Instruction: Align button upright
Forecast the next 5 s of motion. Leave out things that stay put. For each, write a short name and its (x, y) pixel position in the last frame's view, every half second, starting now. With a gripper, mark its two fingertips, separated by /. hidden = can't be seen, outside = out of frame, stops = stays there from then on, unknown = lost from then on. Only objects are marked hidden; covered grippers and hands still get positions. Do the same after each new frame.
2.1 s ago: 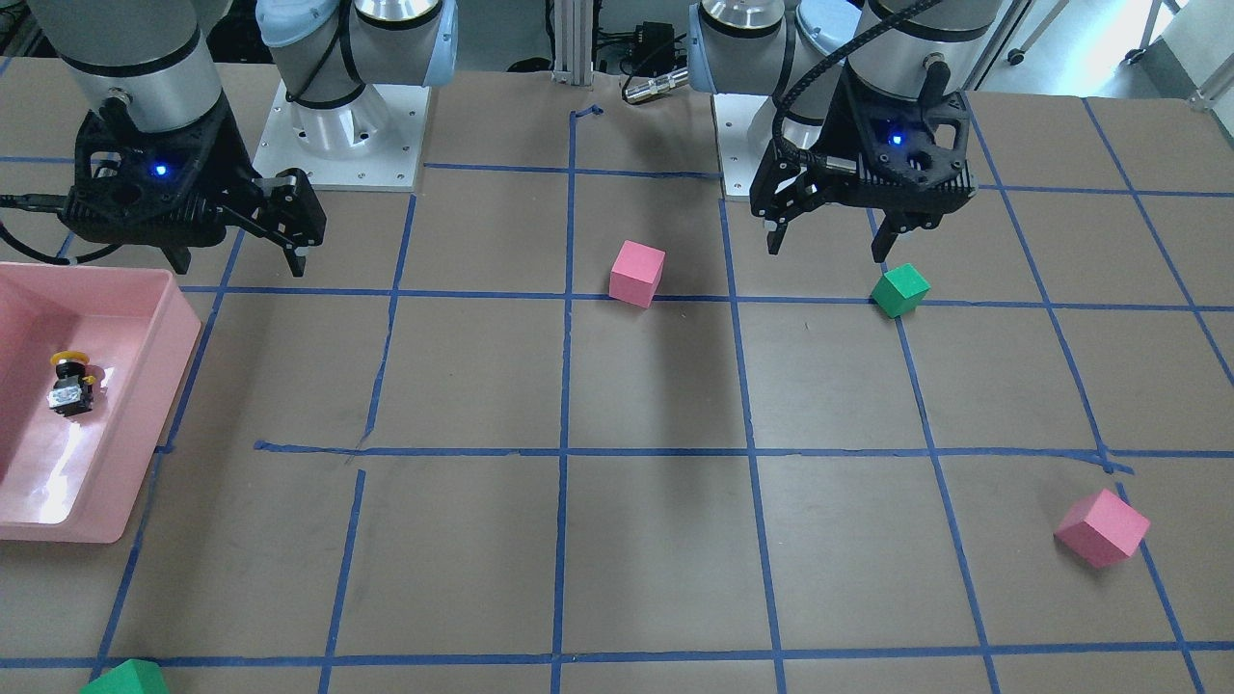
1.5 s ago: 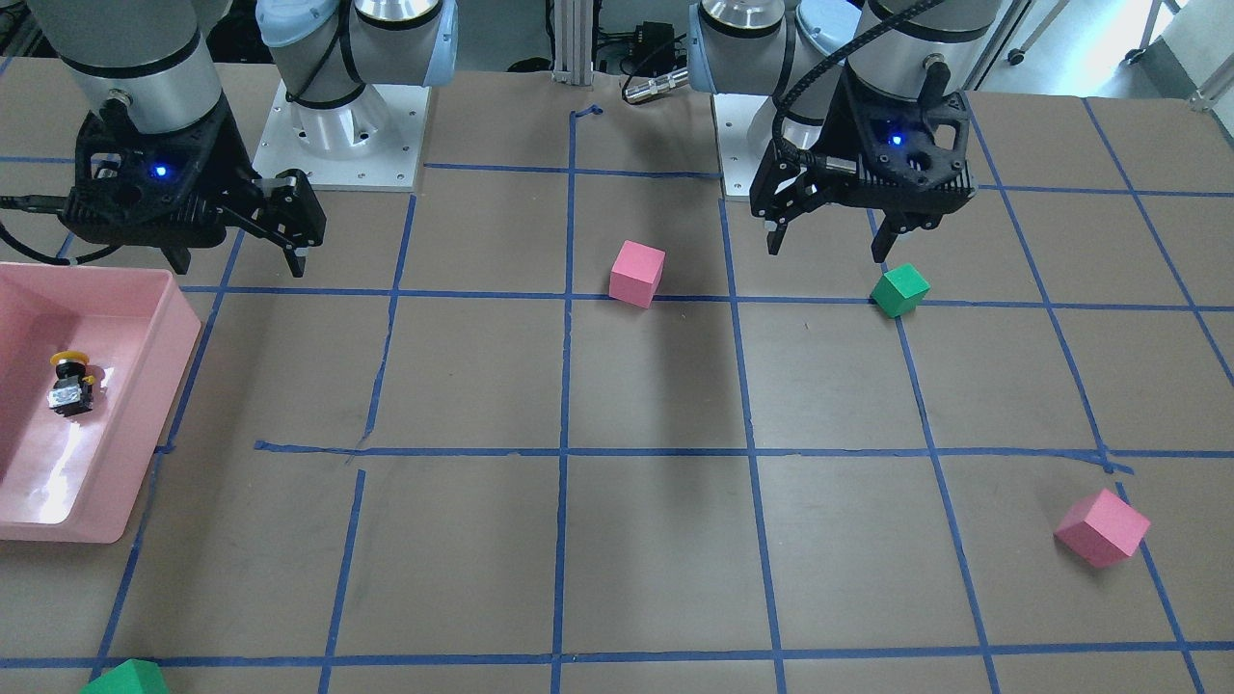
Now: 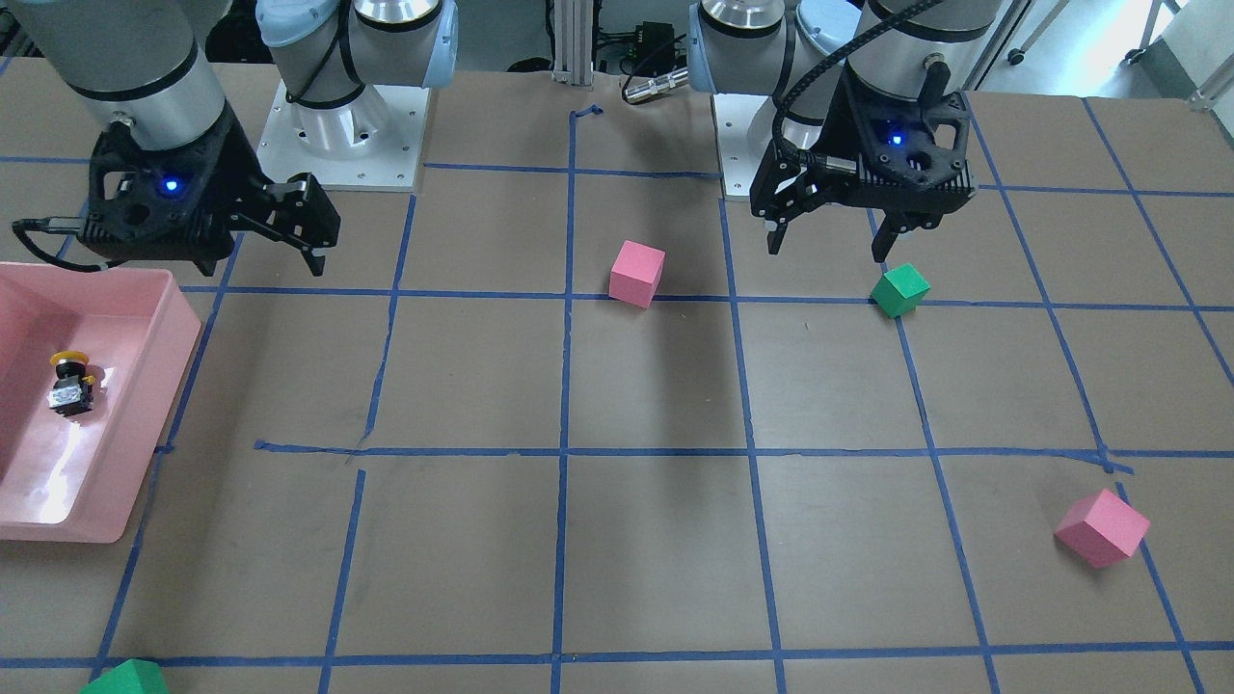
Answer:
robot's right gripper: (298, 275)/(198, 272) (143, 324)/(45, 310) (55, 381)/outside (63, 401)/outside (80, 414)/(2, 410) (93, 426)/(19, 419) (94, 430)/(39, 425) (59, 426)/(55, 425) (25, 400)/(25, 400) (18, 394)/(17, 393) (75, 388)/(8, 386)

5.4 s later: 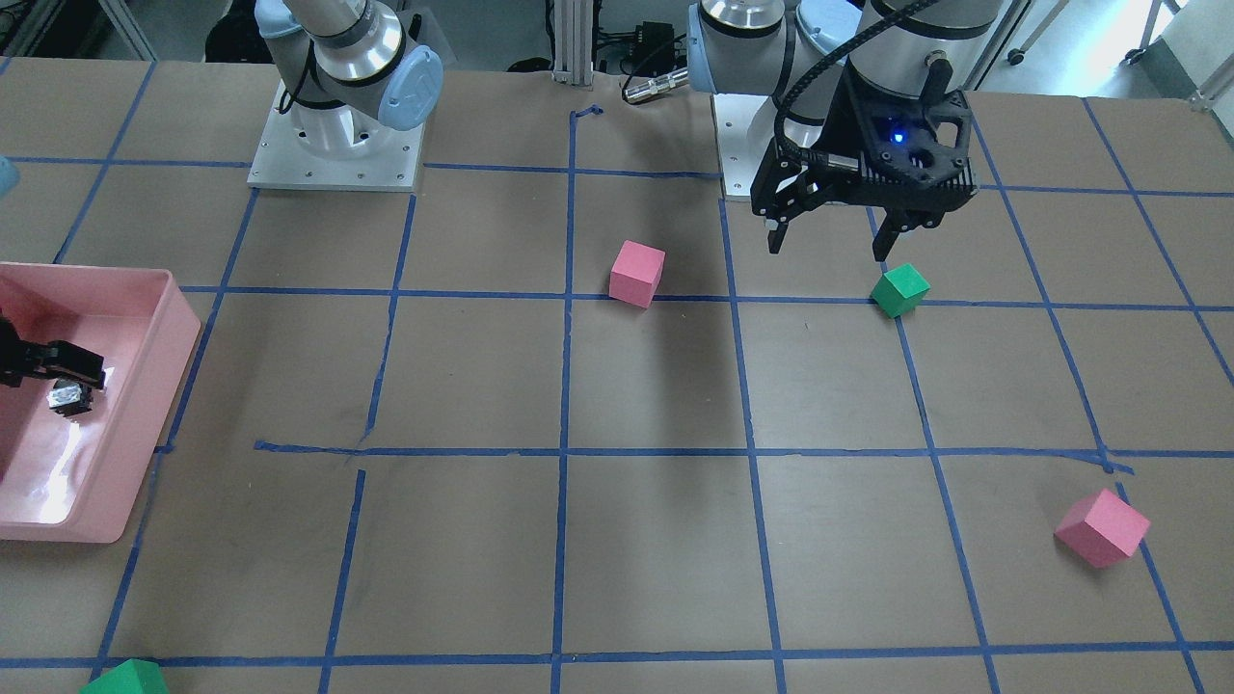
robot's right gripper: (95, 382)/(18, 380) (124, 371)/(52, 369) (130, 363)/(59, 366) (124, 370)/(53, 371) (124, 370)/(53, 373) (124, 366)/(52, 379) (111, 364)/(37, 381) (113, 360)/(40, 382) stops

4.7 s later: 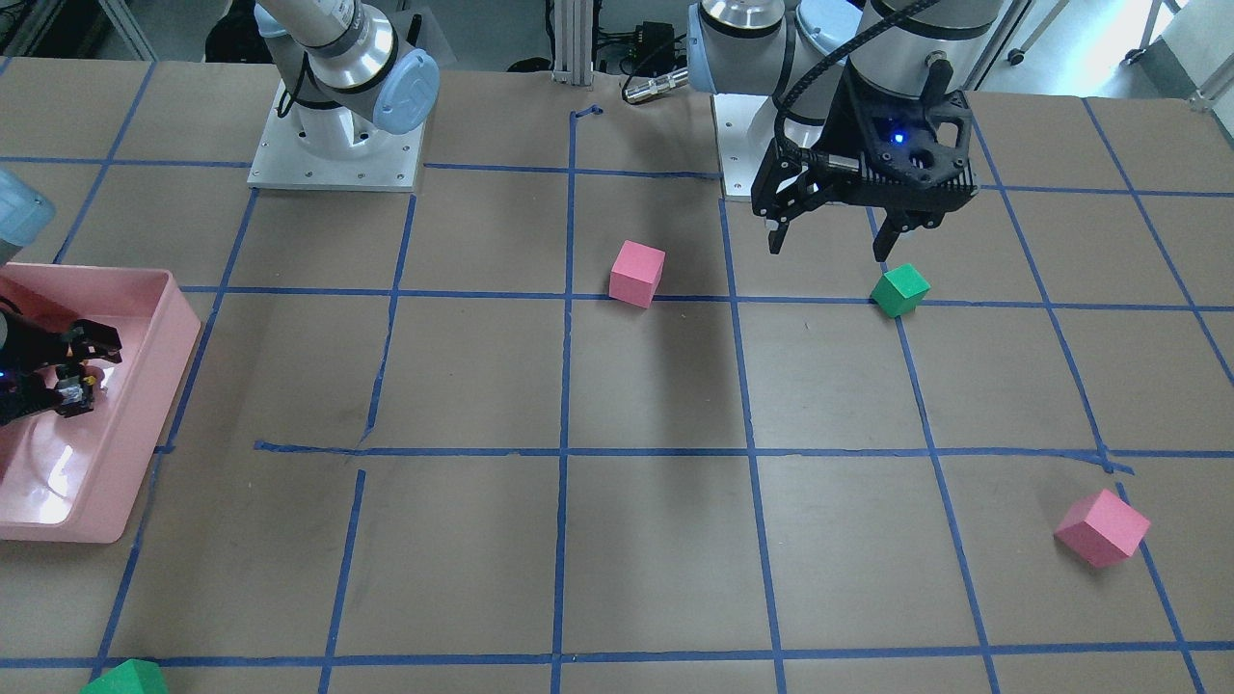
yellow-capped push button: (75, 386) (75, 386) (75, 386) (57, 388) (57, 395) (187, 421) (317, 446) (446, 472) (561, 505) (581, 516) (583, 519)
robot's right gripper: (115, 356)/(44, 380) (120, 358)/(52, 381) (101, 368)/(73, 376) (83, 373)/(56, 380) (54, 367)/(24, 373) (23, 366)/outside (203, 409)/(170, 412) (445, 449)/(416, 451) (572, 477)/(545, 481) (594, 488)/(568, 493) (593, 493)/(568, 499)

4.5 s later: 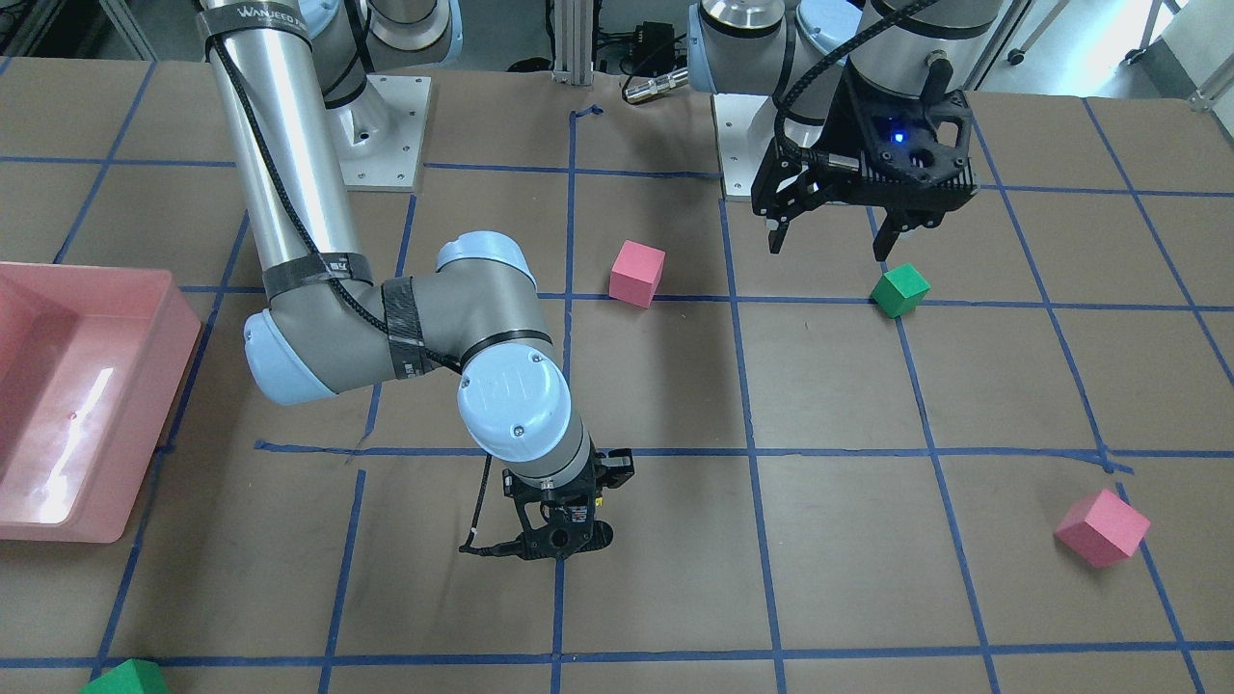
robot's left gripper: (875, 254)/(777, 250) (875, 254)/(776, 250) (875, 254)/(776, 250) (875, 254)/(776, 250) (879, 270)/(779, 267) (875, 293)/(777, 290) (841, 364)/(749, 361) (787, 385)/(704, 383) (704, 388)/(629, 386) (618, 414)/(545, 413) (622, 438)/(552, 450)
robot's right gripper: (594, 488)/(568, 493) (593, 493)/(567, 499) (595, 502)/(565, 509) (612, 492)/(540, 510) (576, 429)/(494, 446) (509, 336)/(418, 348) (464, 317)/(368, 328) (378, 301)/(276, 309) (335, 280)/(230, 285) (339, 244)/(239, 250) (344, 251)/(245, 257)

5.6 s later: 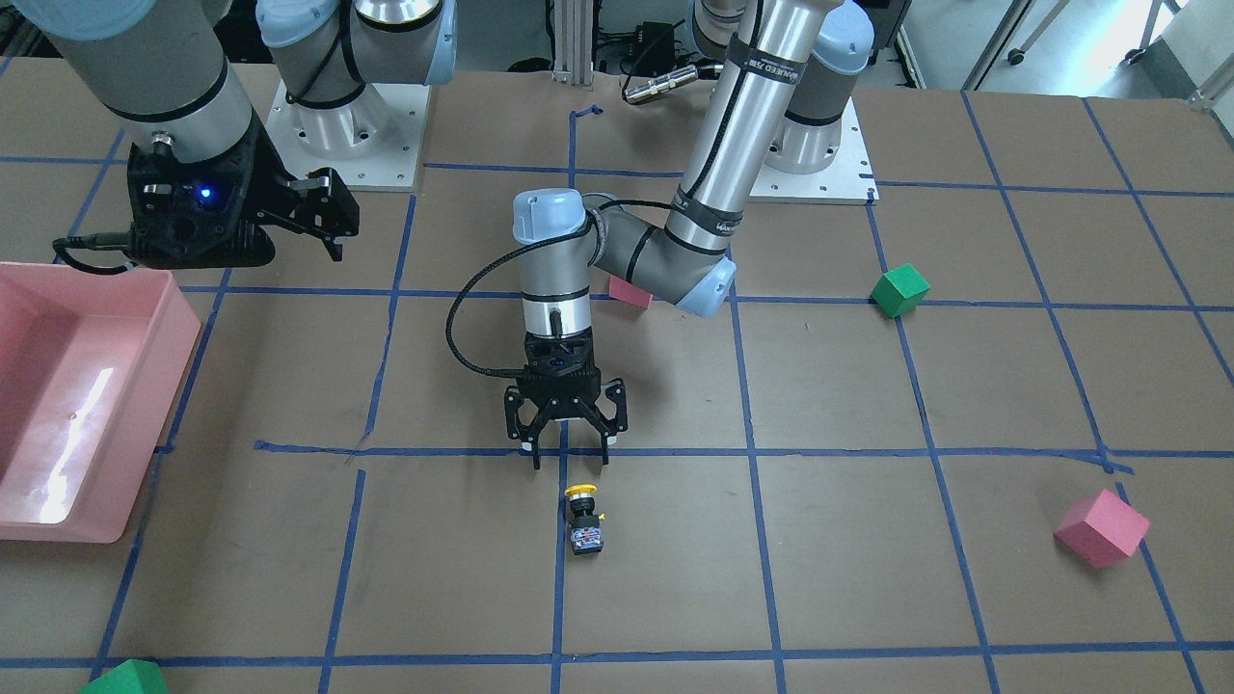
yellow-capped push button: (584, 520) (584, 520) (584, 520) (583, 520) (586, 520) (614, 518) (643, 517) (612, 471) (578, 424) (566, 427) (562, 432)
robot's left gripper: (609, 455)/(545, 463) (624, 477)/(562, 482) (619, 486)/(565, 490) (605, 495)/(561, 497) (599, 496)/(566, 498) (606, 498)/(574, 500) (649, 495)/(616, 500) (629, 427)/(599, 440) (579, 399)/(558, 421) (566, 405)/(550, 429) (559, 411)/(543, 435)

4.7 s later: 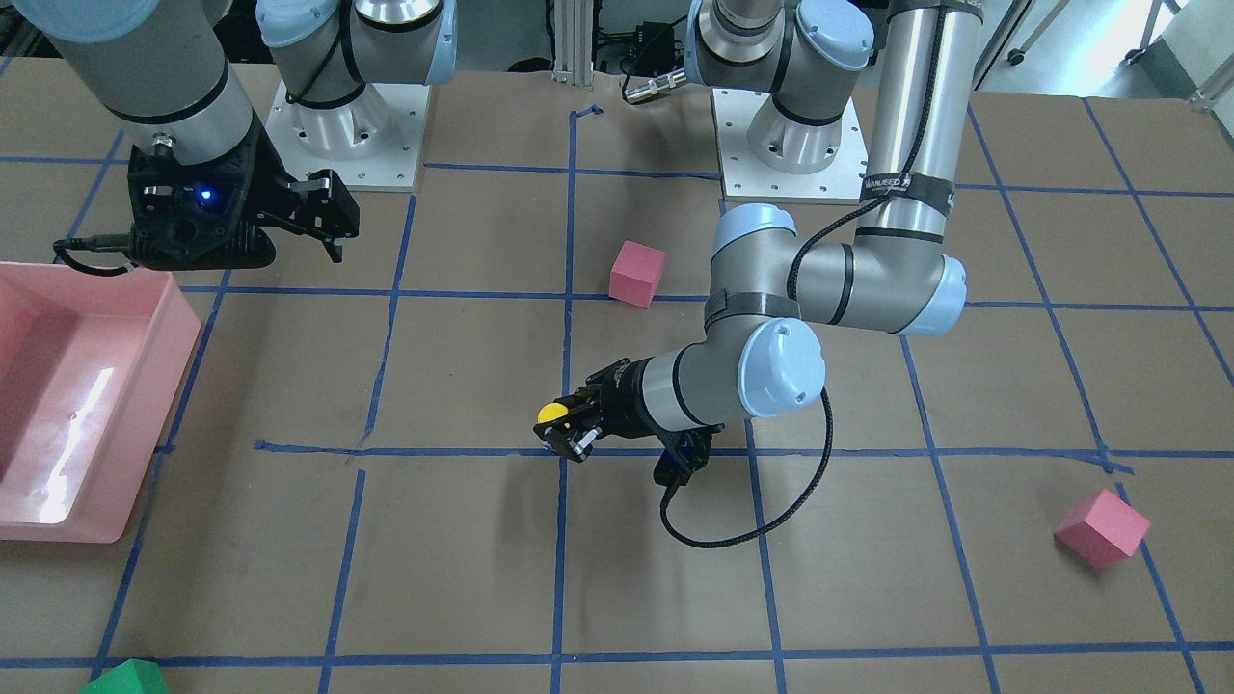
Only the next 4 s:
robot's left gripper: (560, 406)/(545, 430) (562, 414)/(547, 438) (578, 403)/(546, 452) (630, 415)/(590, 465) (735, 385)/(673, 415) (840, 318)/(755, 324) (879, 240)/(785, 240) (876, 231)/(782, 223) (870, 241)/(777, 233)
robot's right gripper: (336, 256)/(237, 259) (330, 263)/(230, 266) (327, 277)/(225, 280) stops

